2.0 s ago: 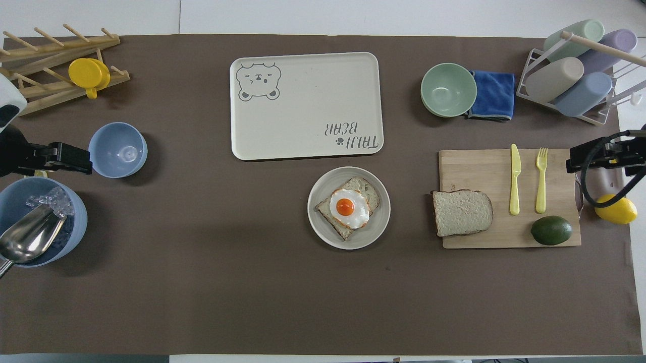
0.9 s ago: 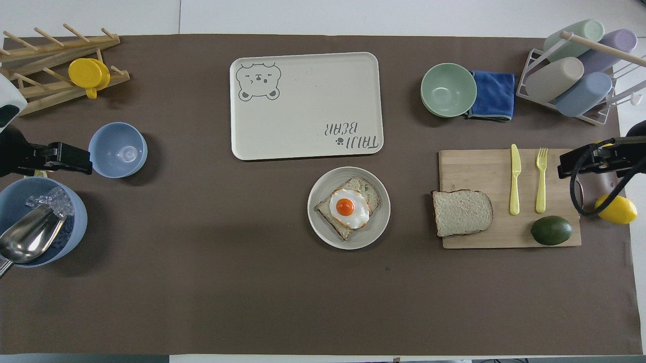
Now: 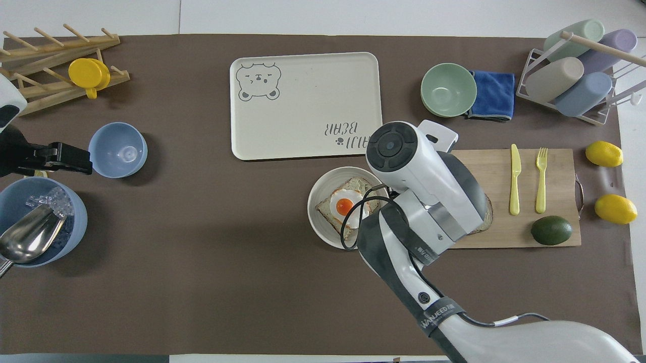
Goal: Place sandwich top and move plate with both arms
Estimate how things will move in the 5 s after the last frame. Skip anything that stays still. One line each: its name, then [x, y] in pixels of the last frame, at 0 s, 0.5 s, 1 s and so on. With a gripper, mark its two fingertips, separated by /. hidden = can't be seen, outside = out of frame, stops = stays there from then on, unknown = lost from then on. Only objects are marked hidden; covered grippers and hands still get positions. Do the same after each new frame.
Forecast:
plain bread slice: [462, 213] [462, 213] [462, 213] [463, 213] [465, 211] [446, 211] [384, 217] [365, 211] [361, 203] stops
robot's right gripper: [449, 183]/[409, 194] [453, 195]/[419, 208] [455, 204]/[420, 214] [458, 207]/[429, 214] [452, 211]/[438, 215] [441, 208]/[436, 210] [380, 217]/[377, 218] [351, 214]/[348, 214] [346, 201]/[343, 201] [342, 202]/[339, 202] [347, 201]/[328, 200]

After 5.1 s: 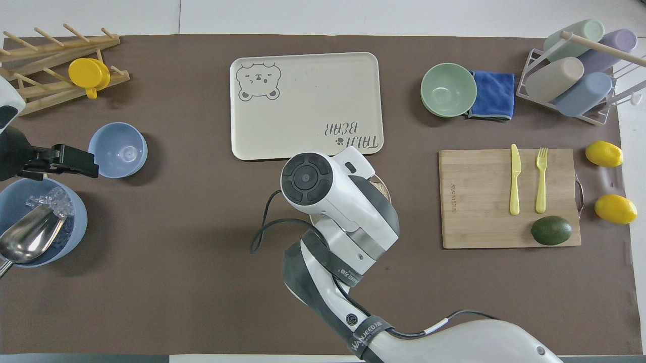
plain bread slice: [360, 202] [360, 202] [360, 202] [360, 202] [360, 202] [360, 202] [360, 202] [355, 197] [342, 182] [314, 131] [296, 95]
round white plate: [349, 208] [349, 208] [349, 208] [349, 208] [349, 208] [349, 208] [349, 208] [345, 204] [333, 189] [308, 141] [292, 105]
bread slice with fried egg: hidden [347, 208] [347, 208] [347, 208] [347, 208] [347, 208] [347, 208] [343, 204] [331, 190] [306, 143] [291, 107]
robot's left gripper: [92, 170]/[40, 173] [133, 164]/[89, 171] [246, 167]/[208, 173] [298, 183]/[265, 188] [313, 192]/[282, 196] [317, 200]/[295, 202] [316, 207]/[305, 208] [311, 208]/[310, 208] [293, 196]/[292, 196] [263, 153]/[262, 153] [252, 116]/[251, 117]
robot's right gripper: [352, 199]/[324, 197] [424, 171]/[381, 165] [522, 171]/[473, 168] [561, 186]/[509, 184] [581, 199]/[527, 197] [587, 198]/[533, 195] [631, 186]/[577, 181] [628, 172]/[574, 168] [633, 165]/[577, 165] stops

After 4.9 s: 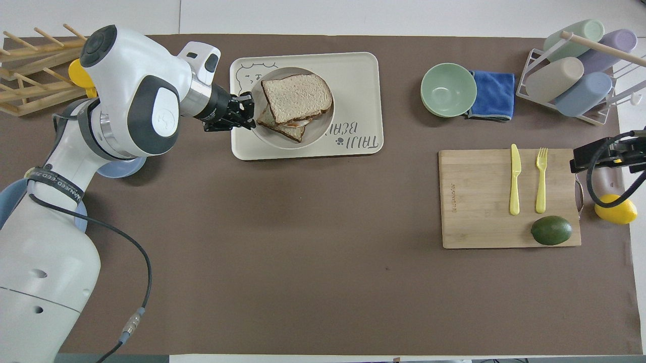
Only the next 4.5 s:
robot's left gripper: [251, 122]/[250, 122] [257, 112]/[256, 113] [261, 115]/[251, 121] [235, 94]/[205, 113] [166, 98]/[127, 115] [112, 118]/[64, 136] [85, 157]/[31, 166] [92, 161]/[40, 169] [87, 162]/[33, 169] [85, 165]/[30, 171]

